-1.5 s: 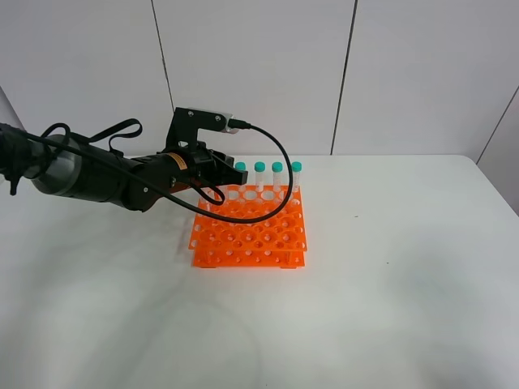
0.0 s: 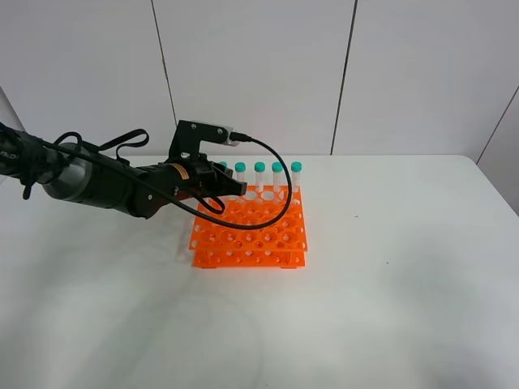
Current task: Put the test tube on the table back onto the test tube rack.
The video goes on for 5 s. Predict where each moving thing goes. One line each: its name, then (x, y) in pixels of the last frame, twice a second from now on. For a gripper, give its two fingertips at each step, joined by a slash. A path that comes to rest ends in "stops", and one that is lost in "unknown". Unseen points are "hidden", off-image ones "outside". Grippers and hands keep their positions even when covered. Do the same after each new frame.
black robot gripper: (245, 189)/(234, 176) (244, 190)/(233, 177) (244, 190)/(233, 177) (244, 191)/(233, 177) (244, 192)/(233, 177) (245, 192)/(235, 177) (244, 185)/(235, 171) (211, 158)/(198, 144) (164, 137)/(148, 123) (115, 143)/(98, 132) outside

